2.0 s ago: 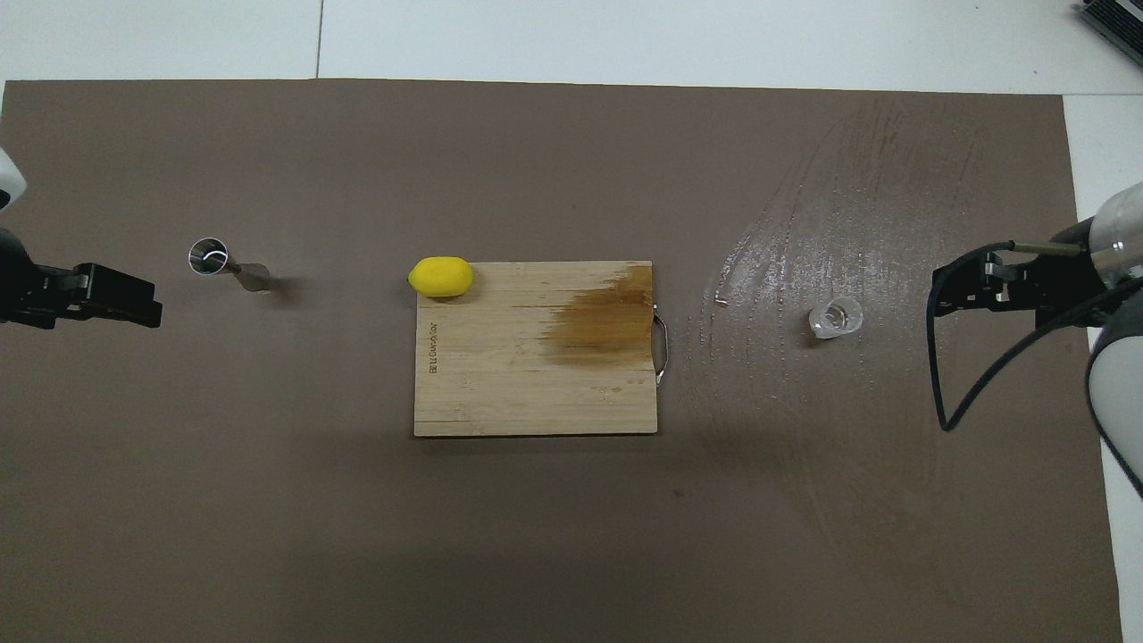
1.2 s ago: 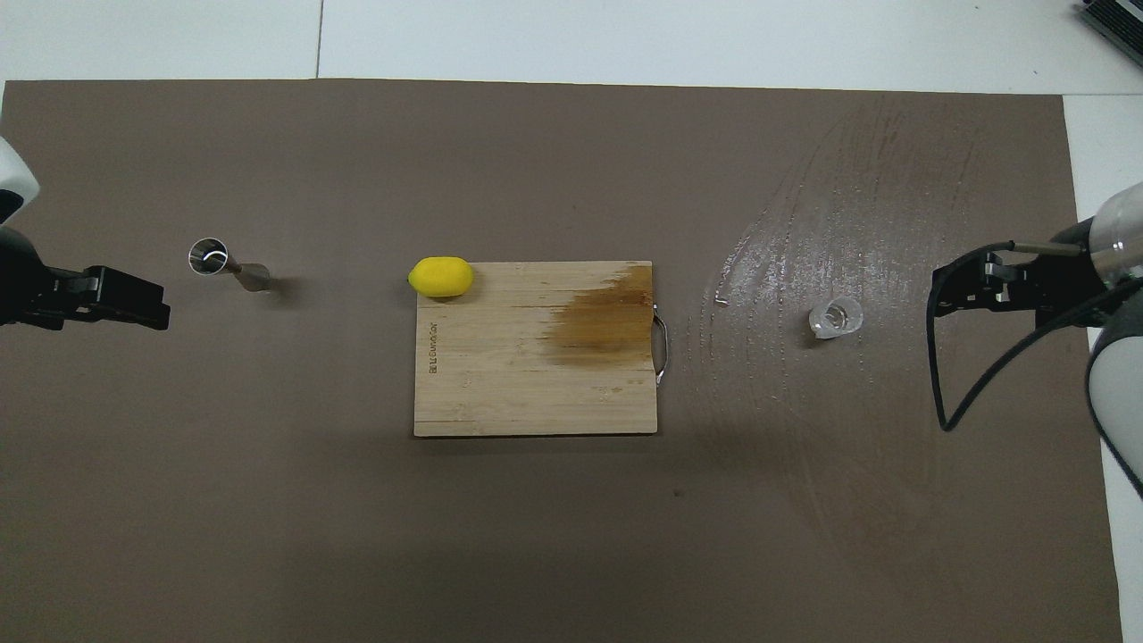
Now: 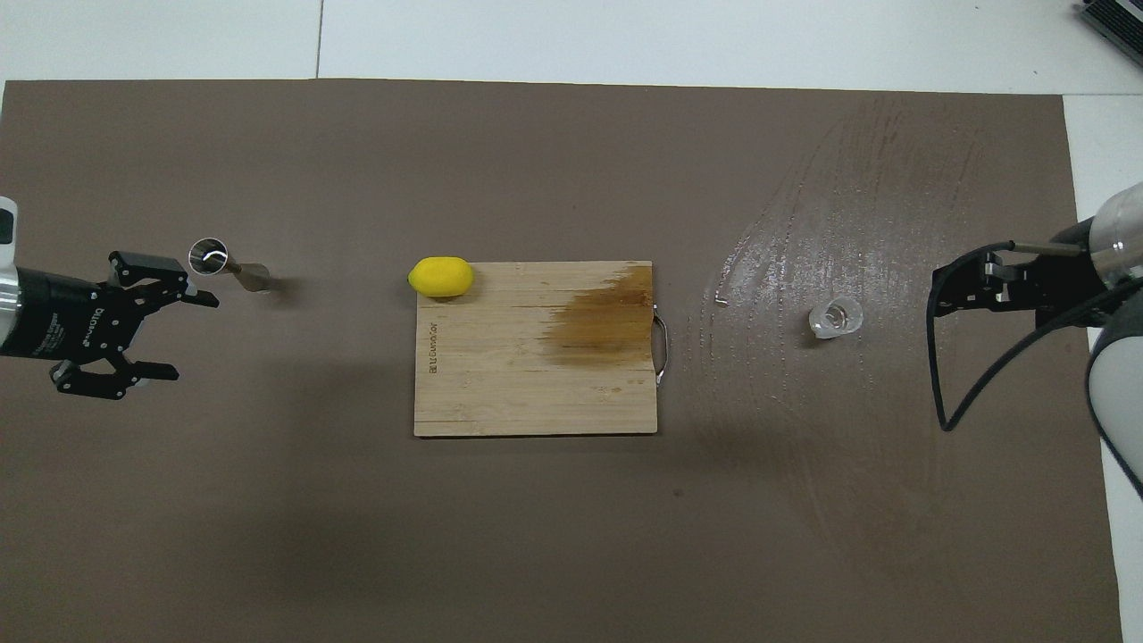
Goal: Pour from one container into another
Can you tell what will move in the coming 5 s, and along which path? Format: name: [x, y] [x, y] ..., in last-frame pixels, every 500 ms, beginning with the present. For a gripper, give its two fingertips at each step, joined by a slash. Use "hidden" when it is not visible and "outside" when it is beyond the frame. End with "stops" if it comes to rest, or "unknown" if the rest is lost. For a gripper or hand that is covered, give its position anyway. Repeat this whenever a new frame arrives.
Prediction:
steel jigger: [227, 264] [227, 264] [227, 264] [227, 264] [227, 264] [227, 264] [227, 264] [227, 264] [227, 264] [227, 258] [295, 229]
robot's left gripper: [209, 300]/[173, 367] [182, 256]/[208, 329] [151, 257]/[202, 305] [173, 268]/[221, 306] [182, 260]/[230, 295] [191, 252]/[236, 286] [187, 244]/[231, 277] [189, 241]/[232, 273] [192, 238]/[231, 267] [201, 233]/[227, 254] [273, 201]/[296, 227]

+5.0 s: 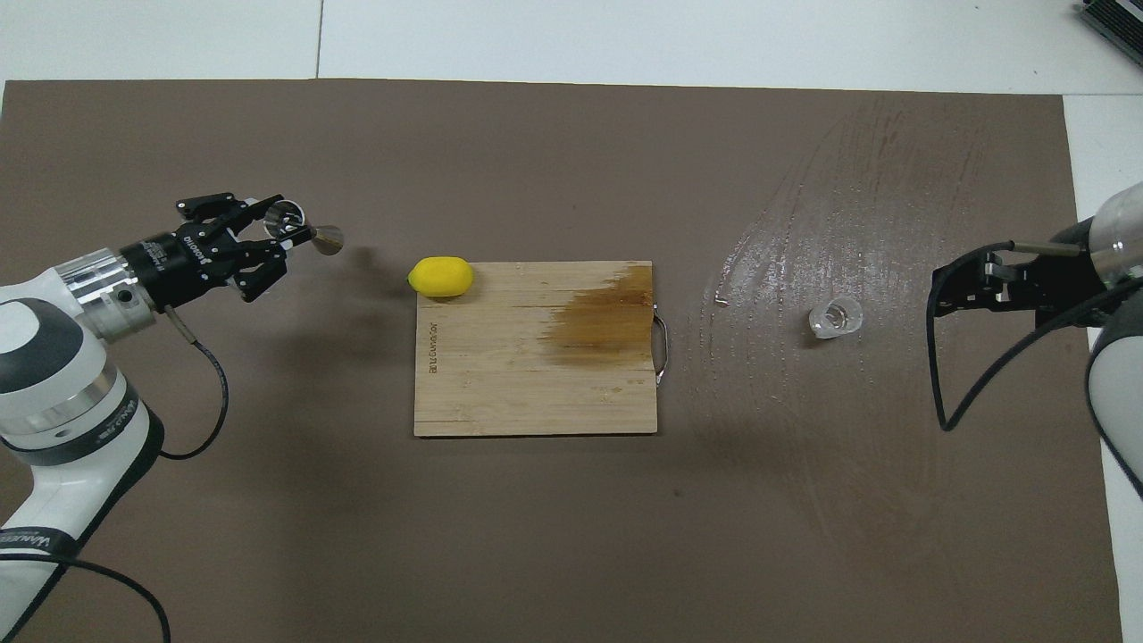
steel jigger: [300, 227] [476, 241] [571, 296] [612, 307] [621, 304] stops
small clear glass: [834, 320] [834, 320] [834, 320] [834, 320] [834, 320] [834, 320] [834, 320] [834, 320] [830, 311] [825, 299] [754, 272]
robot's left gripper: [284, 199]/[307, 226] [467, 210]/[486, 243] [585, 278]/[605, 312] [610, 281]/[629, 313] [621, 279]/[640, 311] [607, 253]/[644, 313] [525, 174]/[565, 244] [395, 73]/[410, 160] [345, 153]/[306, 222] [272, 222]/[201, 265] [176, 274]/[86, 287]
robot's right gripper: [1036, 319]/[938, 306] [1049, 320]/[951, 304] [1050, 307]/[962, 267] [945, 314]/[906, 242] [905, 332]/[885, 265] [890, 345]/[877, 282] [861, 348]/[850, 289] [837, 350]/[825, 292] [829, 342]/[821, 304] [817, 320]/[812, 286] [751, 293]/[750, 257]

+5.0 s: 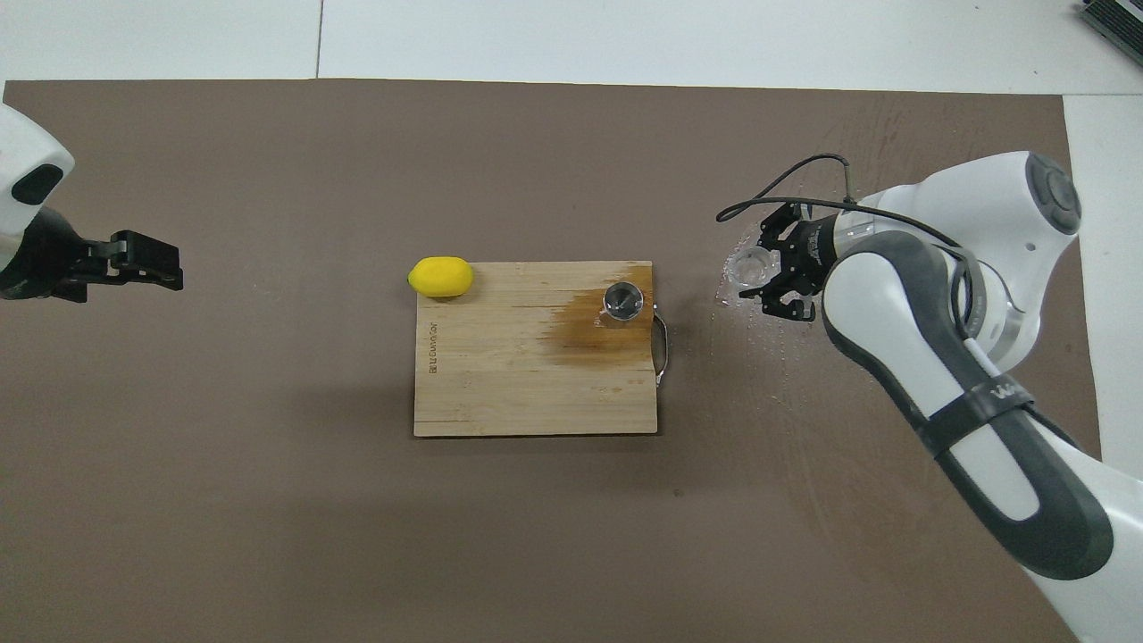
small clear glass: [748, 270] [680, 258] [652, 270] hidden hidden hidden hidden hidden hidden hidden [695, 267]
robot's left gripper: [173, 277]/[83, 290] [153, 301]/[55, 313] [125, 307]/[20, 319] [147, 313]/[45, 324] stops
robot's right gripper: [745, 293]/[743, 257] [686, 280]/[683, 243] [676, 286]/[664, 250] [673, 291]/[656, 256] [675, 288]/[655, 255] [674, 285]/[651, 254] [682, 291]/[656, 262] [682, 287]/[656, 258] [671, 287]/[648, 255] [677, 289]/[661, 254] [707, 283]/[701, 246]

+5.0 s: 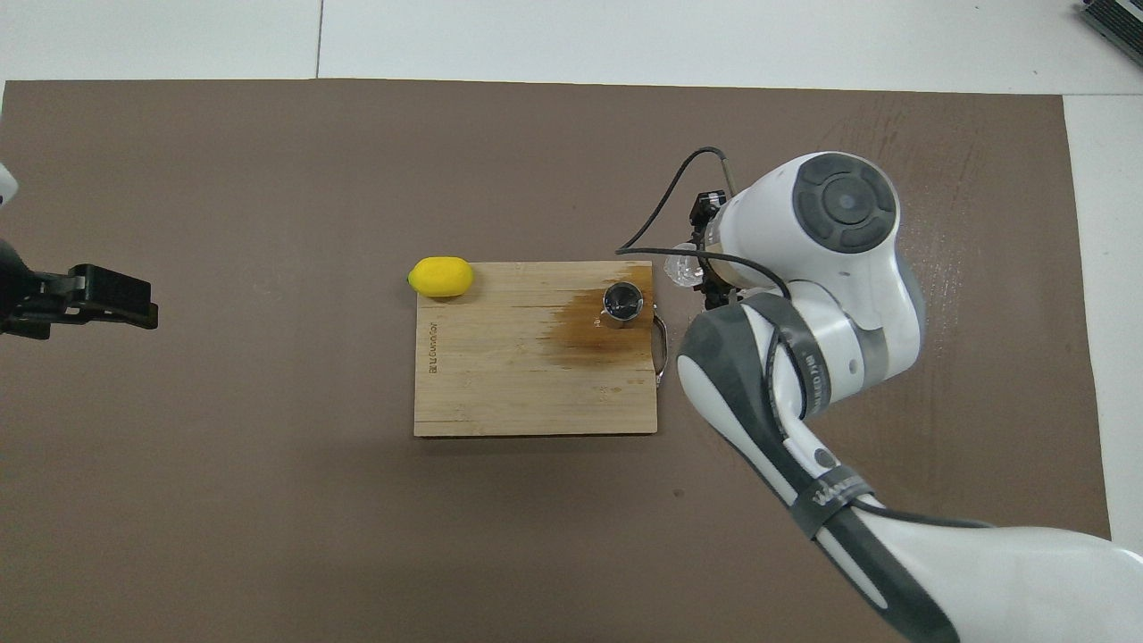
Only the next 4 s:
small clear glass: [686, 266] [803, 277] [838, 305] stops
robot's right gripper: [701, 283]/[694, 246] [804, 299]/[800, 265] [829, 323]/[825, 291] [847, 322]/[841, 260] [874, 322]/[844, 261] [860, 305]/[793, 284] [971, 277]/[887, 260] [1067, 289]/[970, 273] [1045, 312]/[948, 298]

